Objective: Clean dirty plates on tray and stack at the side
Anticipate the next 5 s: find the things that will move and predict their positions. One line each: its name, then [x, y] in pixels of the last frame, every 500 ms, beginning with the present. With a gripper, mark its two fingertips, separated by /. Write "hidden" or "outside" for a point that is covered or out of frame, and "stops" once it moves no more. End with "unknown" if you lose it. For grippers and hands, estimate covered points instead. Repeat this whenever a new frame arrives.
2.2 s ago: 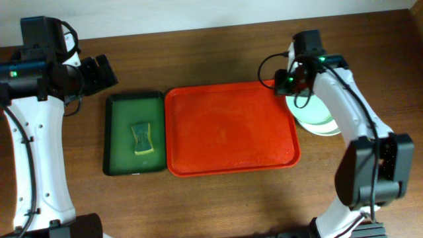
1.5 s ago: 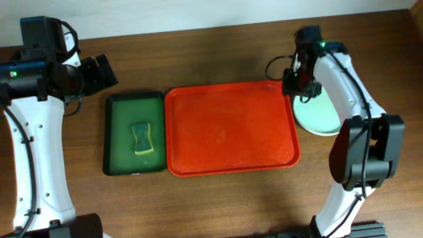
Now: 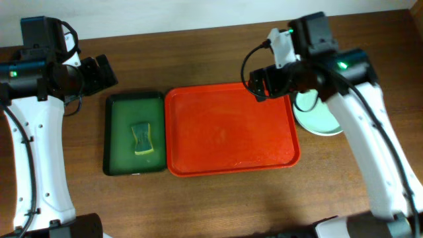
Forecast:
robot's left gripper: [77, 91]/[112, 75] [77, 91]/[112, 75] [77, 91]/[112, 75] [77, 91]/[112, 75] [77, 91]/[112, 75] [77, 91]/[112, 75] [77, 91]/[112, 75] [77, 91]/[112, 75] [56, 92]/[97, 73] [35, 177]/[84, 159] [56, 204]/[100, 190]
robot's right gripper: [251, 85]/[284, 74] [326, 134]/[378, 109] [352, 227]/[406, 200] [328, 147]/[384, 132] [305, 129]/[348, 121] [289, 136]/[324, 130] [287, 140]/[320, 134] stops

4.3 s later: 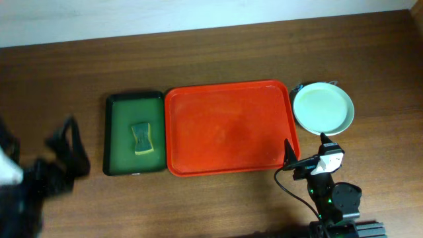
robot's left gripper: [18, 138]/[70, 119] [54, 210]/[100, 193] [40, 170]/[91, 170] [88, 149]/[125, 149] [100, 160]/[135, 155] stops

